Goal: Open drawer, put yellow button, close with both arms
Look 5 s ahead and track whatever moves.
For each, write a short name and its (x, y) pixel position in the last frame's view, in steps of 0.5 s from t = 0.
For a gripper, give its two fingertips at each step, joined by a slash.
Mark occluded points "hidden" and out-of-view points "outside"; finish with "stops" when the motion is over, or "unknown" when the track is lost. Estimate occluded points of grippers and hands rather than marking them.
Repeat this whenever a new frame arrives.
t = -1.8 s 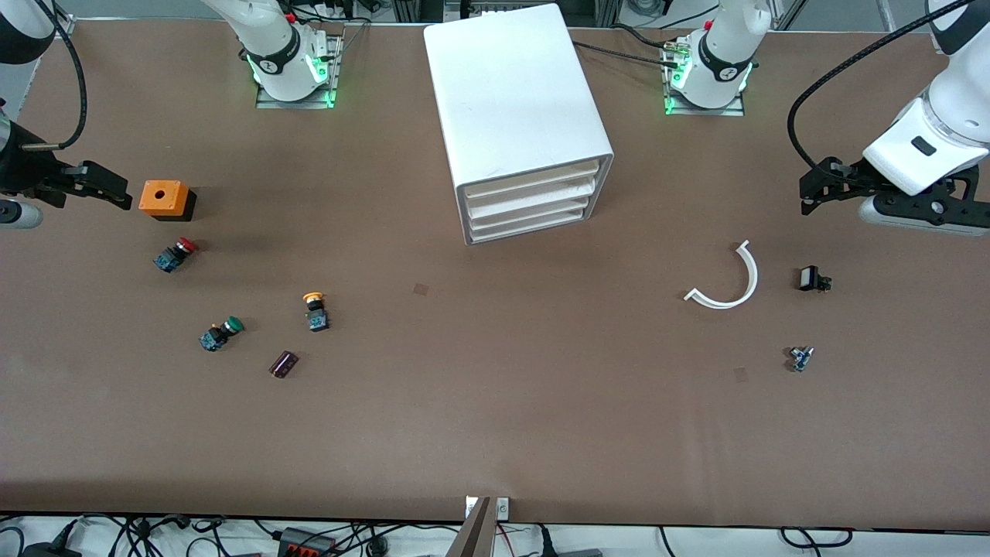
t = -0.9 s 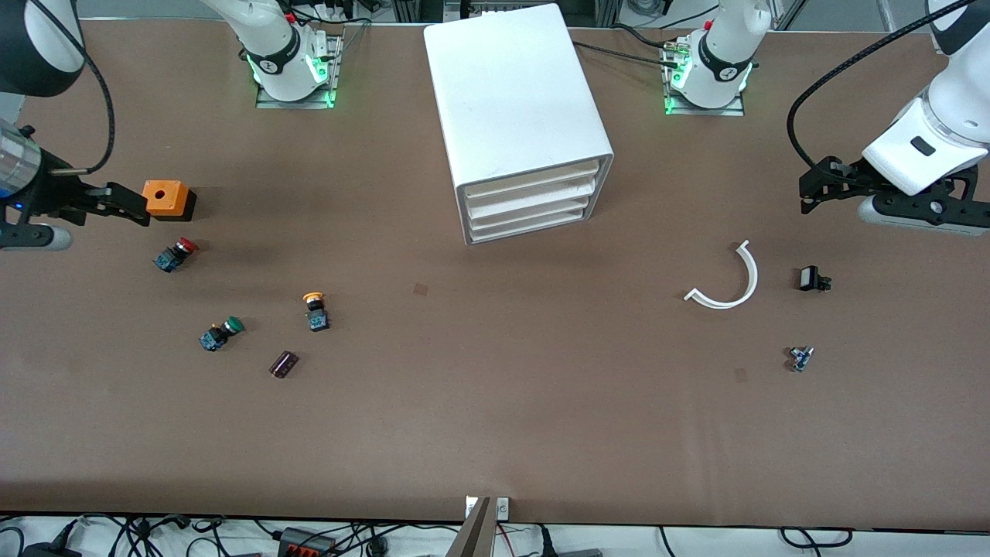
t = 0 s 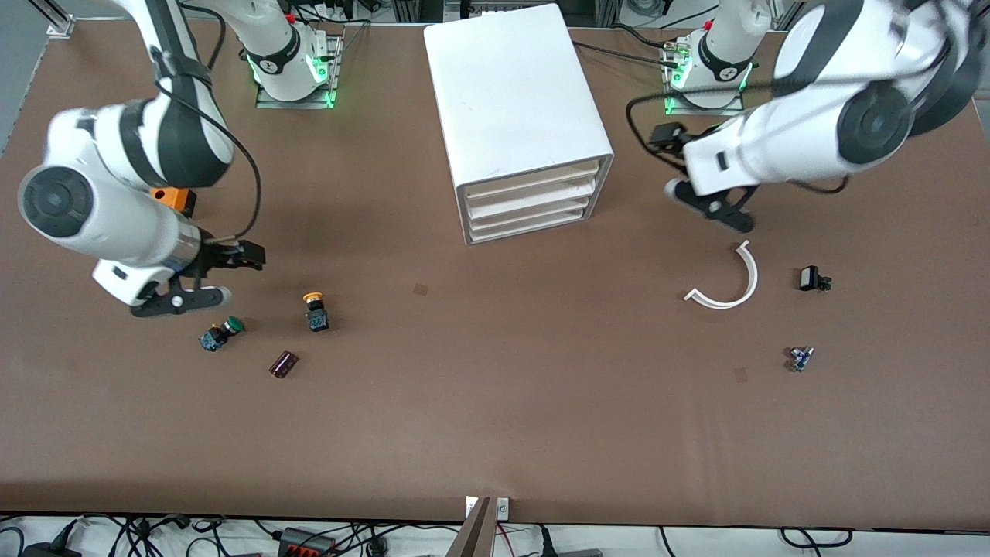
white cabinet drawer: (531, 179) (531, 179) (531, 179) (531, 179) (531, 179) (532, 185) (534, 196) (538, 204) stops
robot's left gripper: (657, 149)/(702, 173) (573, 178)/(599, 206) (559, 197)/(568, 222) (552, 184)/(557, 203) (548, 178)/(550, 188) (548, 186)/(549, 190) (555, 216)/(555, 220) (565, 238)/(566, 244) (582, 244)/(591, 265) (619, 245)/(646, 268) (697, 261)/(744, 281)
robot's right gripper: (205, 272)/(255, 265) (255, 298)/(299, 292) (290, 317)/(331, 309) (297, 319)/(336, 311) (309, 319)/(329, 315) (305, 336)/(323, 331) (286, 334)/(306, 328) (324, 324)/(346, 317) (405, 281)/(428, 274) (483, 241)/(506, 236) (512, 228)/(534, 223)

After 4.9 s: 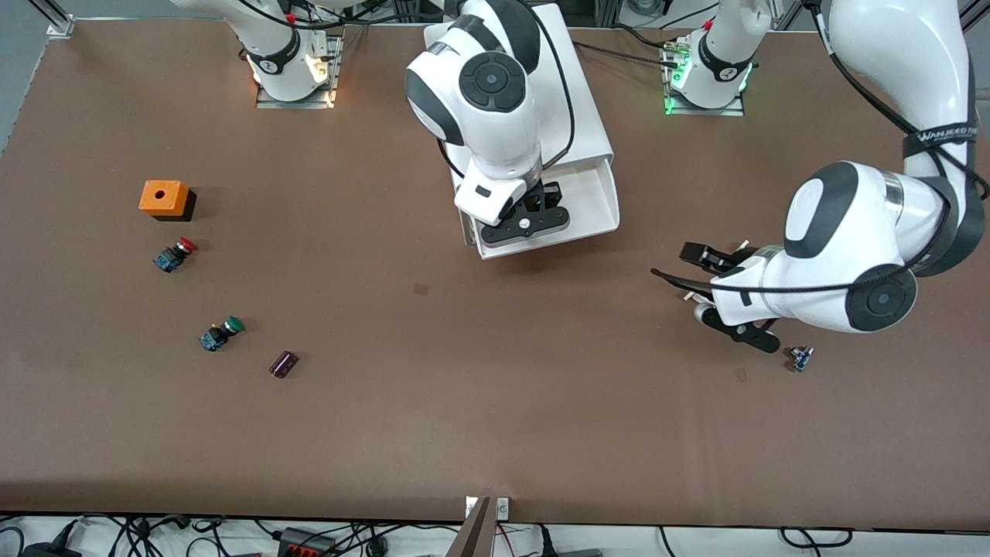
white cabinet drawer: (540, 209) (540, 209) (540, 209) (540, 209) (540, 209) (540, 209) (540, 209) (537, 200) (532, 184) stops
robot's left gripper: (686, 256)/(731, 276) (707, 278)/(760, 294) (705, 282)/(759, 295) (702, 283)/(757, 293) (666, 289)/(719, 287) (575, 287)/(626, 283) (544, 277)/(591, 273) (528, 239)/(573, 235) (519, 210)/(564, 208) (517, 203)/(562, 201) (527, 214)/(573, 211)
robot's right gripper: (511, 229)/(532, 224) (518, 225)/(538, 220) (523, 220)/(545, 214) (501, 222)/(551, 212) (377, 260)/(434, 261) (222, 301)/(277, 305) (117, 303)/(176, 304) (24, 277)/(88, 283) (32, 242)/(94, 248) (52, 207)/(112, 212) (53, 205)/(114, 210)

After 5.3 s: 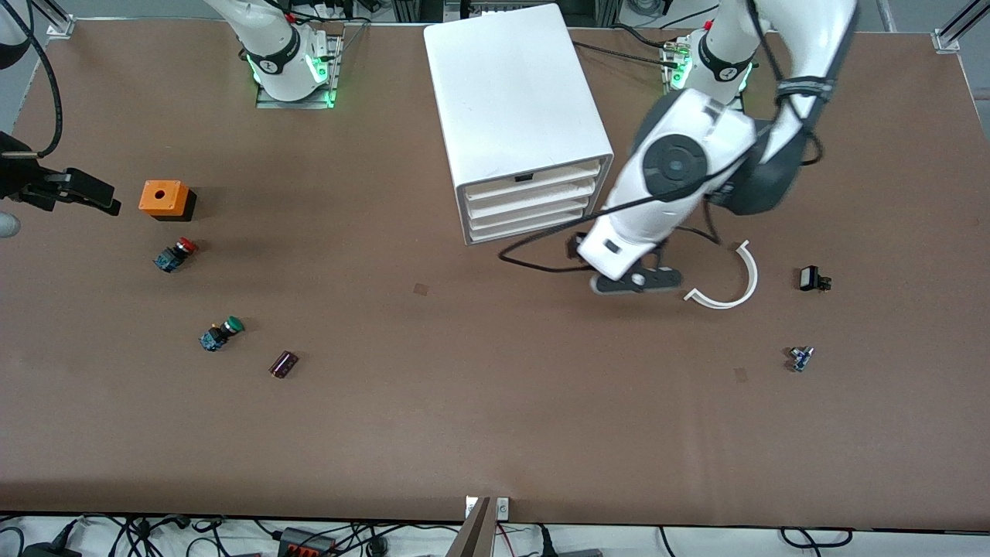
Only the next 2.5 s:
robot's left gripper: (578, 254)/(628, 251) (690, 284)/(748, 289) (777, 249)/(840, 258) (801, 216)/(864, 224) stops

